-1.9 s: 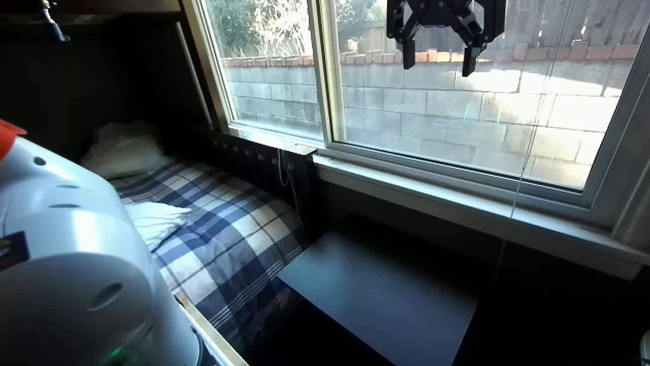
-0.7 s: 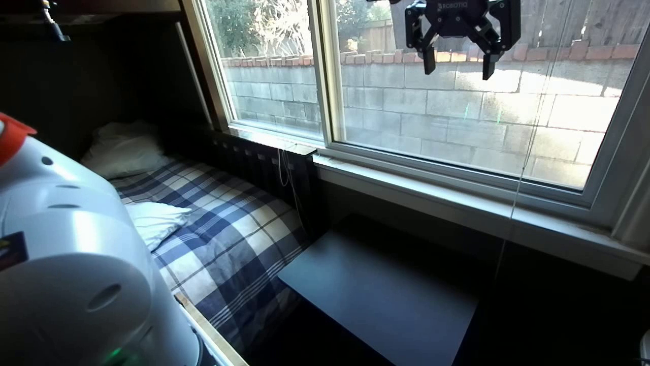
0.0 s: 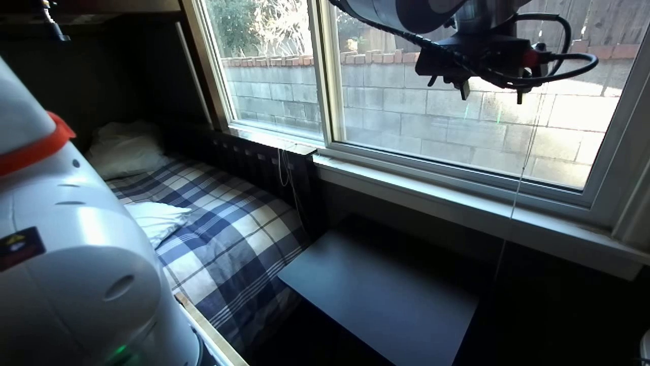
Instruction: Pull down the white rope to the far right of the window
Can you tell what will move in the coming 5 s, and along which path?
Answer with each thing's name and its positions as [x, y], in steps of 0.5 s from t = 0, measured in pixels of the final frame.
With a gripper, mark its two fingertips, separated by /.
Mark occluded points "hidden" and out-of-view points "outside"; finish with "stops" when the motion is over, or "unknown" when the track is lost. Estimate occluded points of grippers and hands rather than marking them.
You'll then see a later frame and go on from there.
white pull rope: [530, 147] [530, 147] [530, 147] [531, 148] [529, 152] [482, 151] [430, 148] [401, 152] [388, 154] [411, 154] [437, 152]
gripper: [519, 100]/[467, 98] [542, 95]/[488, 93] [559, 88]/[513, 87] [553, 92]/[540, 91] [555, 97]/[554, 97] [484, 103]/[483, 102] [404, 82]/[403, 81] [359, 77]/[359, 76] [342, 84]/[342, 84] [363, 31]/[362, 31] outside

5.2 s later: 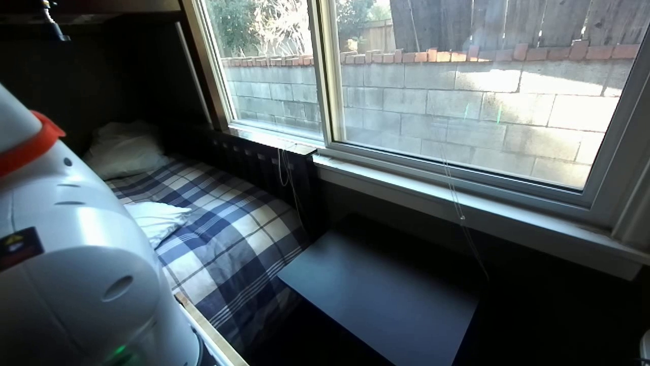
white pull rope: [443, 151] [449, 145] [450, 132] [442, 72] [621, 184] hidden [610, 139] [572, 135] [532, 128] [536, 126] [530, 129]
white slatted window blinds: hidden hidden [484, 74] [477, 112] stops
gripper: outside outside outside [457, 37]/[423, 17] [461, 81]/[425, 64] [483, 85]/[441, 73] [554, 16]/[494, 20] outside outside outside [572, 1]/[571, 1]

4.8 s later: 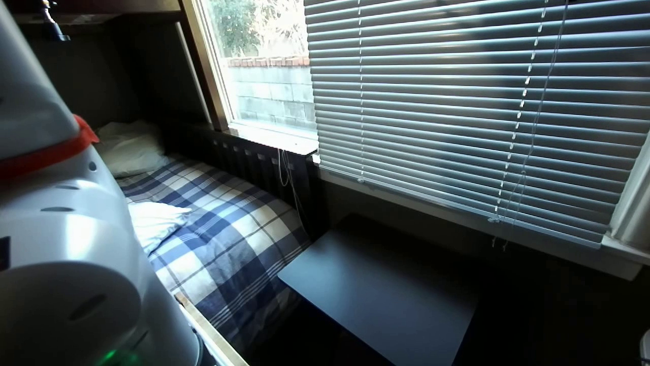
white pull rope: [536, 127] [521, 132] [516, 131] [511, 129] [507, 129] [515, 132] [542, 129] [573, 140] [571, 137] [569, 134] [562, 133]
white slatted window blinds: [479, 109] [479, 107] [481, 103] [483, 99] [484, 96] [483, 99] [482, 100] [483, 99] [483, 96] stops
gripper: outside [556, 20]/[555, 21] [542, 86]/[541, 86] [538, 73]/[537, 73] [535, 41]/[534, 41] [544, 23]/[543, 23] [577, 16]/[576, 16] outside outside outside outside/[608, 0]

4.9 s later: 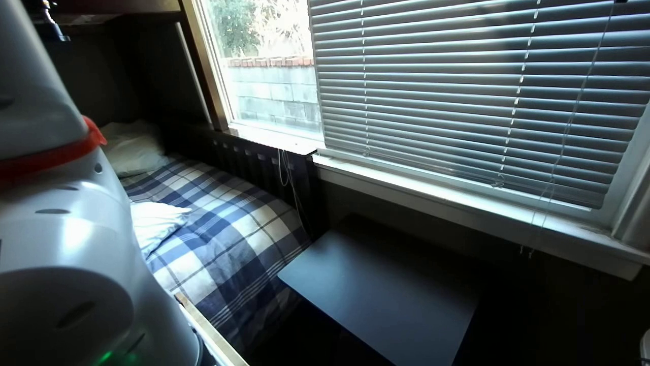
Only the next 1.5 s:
white pull rope: [567, 132] [550, 134] [516, 120] [535, 137]
gripper: outside [562, 45]/[528, 40] [454, 71]/[407, 54] outside

